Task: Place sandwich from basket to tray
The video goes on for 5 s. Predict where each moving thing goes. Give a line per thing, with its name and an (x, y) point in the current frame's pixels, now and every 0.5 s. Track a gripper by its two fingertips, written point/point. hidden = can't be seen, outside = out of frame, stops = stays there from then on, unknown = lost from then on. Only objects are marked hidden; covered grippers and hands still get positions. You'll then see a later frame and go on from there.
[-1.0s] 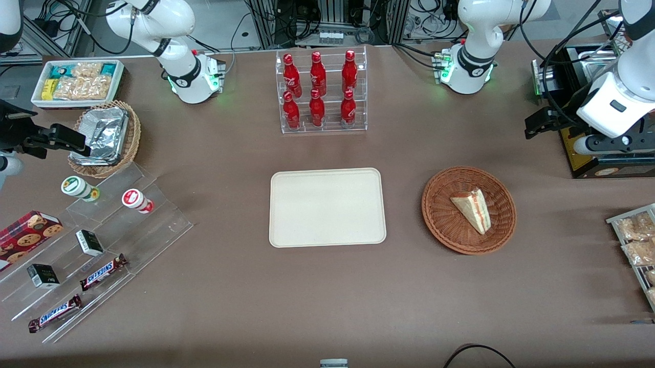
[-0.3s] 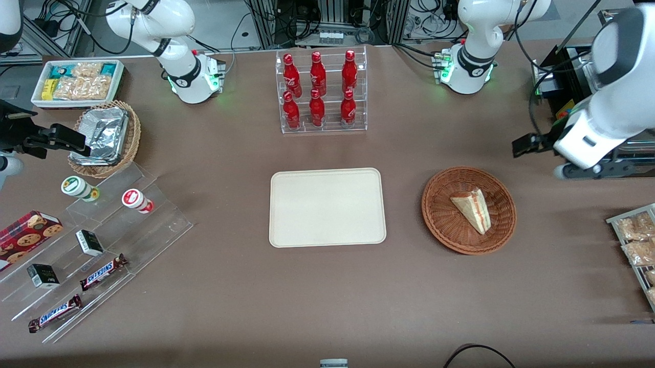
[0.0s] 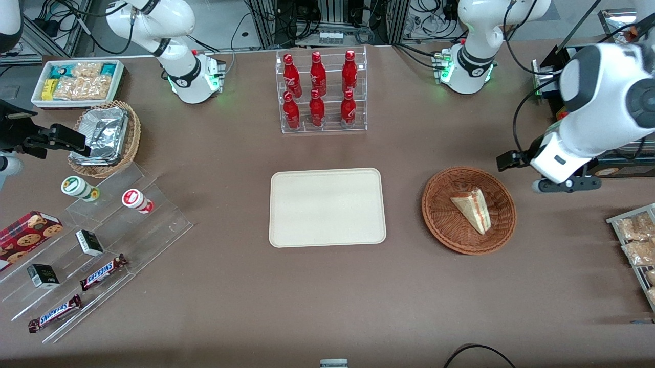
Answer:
triangular sandwich: (473, 210) (473, 210) (473, 210) (473, 210) (473, 210) (474, 210) (477, 210) (457, 209) (416, 215) (364, 210) (332, 207)
gripper: (501, 168)/(535, 166) (487, 182)/(518, 177) (478, 195)/(501, 181) (473, 205)/(489, 186) (469, 206)/(484, 187) (465, 209)/(478, 194) (472, 202)/(478, 196) (463, 194)/(467, 192) (415, 203)/(420, 201) (363, 199)/(368, 197) (325, 194)/(329, 192)

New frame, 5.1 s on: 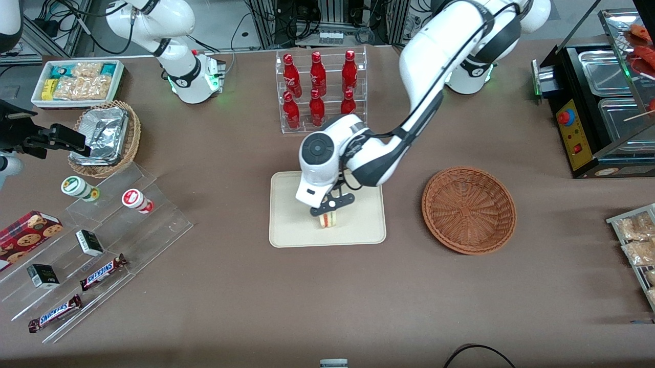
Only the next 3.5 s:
gripper: (321, 195)/(326, 193) (318, 197)/(323, 196) (319, 198)/(324, 196) (308, 200)/(328, 194) (309, 195)/(339, 185) (355, 193)/(386, 181) (402, 189)/(436, 182) (450, 160)/(487, 159)

